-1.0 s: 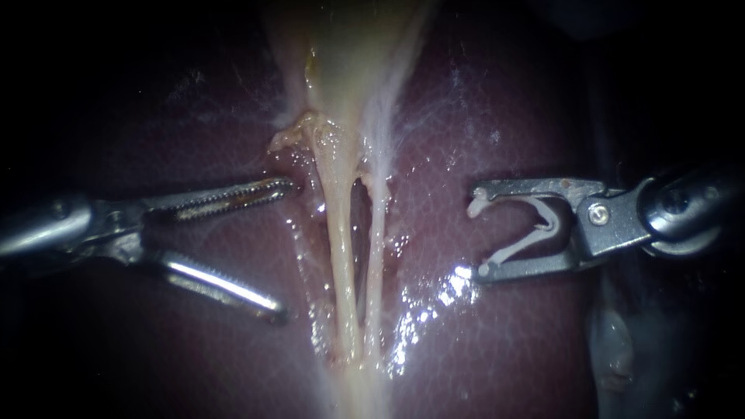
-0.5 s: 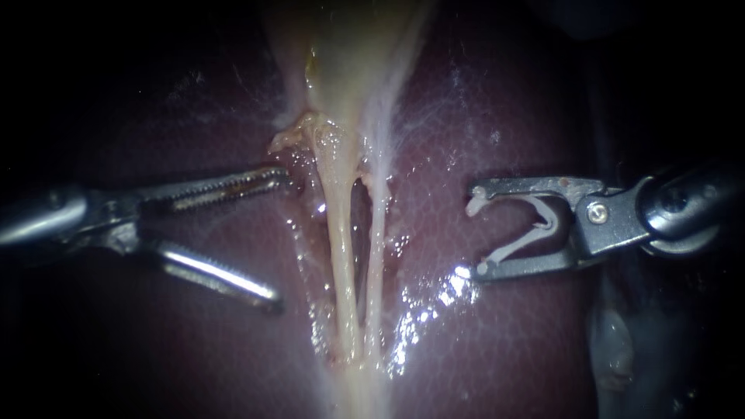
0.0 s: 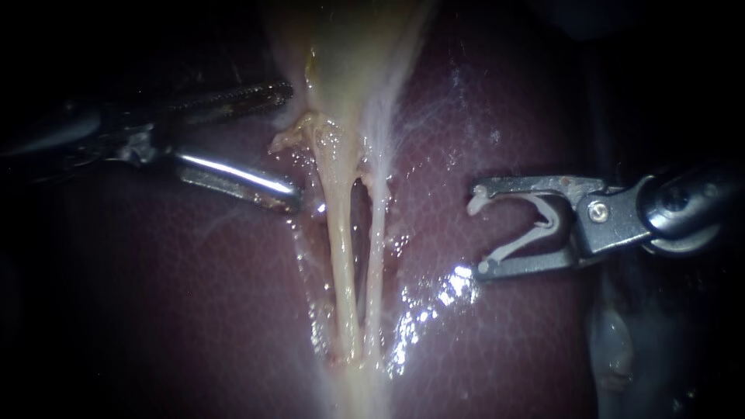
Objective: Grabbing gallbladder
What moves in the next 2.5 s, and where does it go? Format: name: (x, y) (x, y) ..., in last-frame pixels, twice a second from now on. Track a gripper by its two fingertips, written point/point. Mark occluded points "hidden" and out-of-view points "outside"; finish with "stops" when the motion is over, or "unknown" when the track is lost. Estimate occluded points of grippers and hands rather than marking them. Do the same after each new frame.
yellow-green gallbladder: (346, 68) (349, 68) (353, 68) (356, 68) (345, 61) (327, 49)
left gripper: (290, 91)/(300, 204) (303, 108)/(310, 187) (316, 126)/(319, 170) (329, 143)/(328, 152) (294, 115)/(291, 127) (263, 81)/(258, 93)

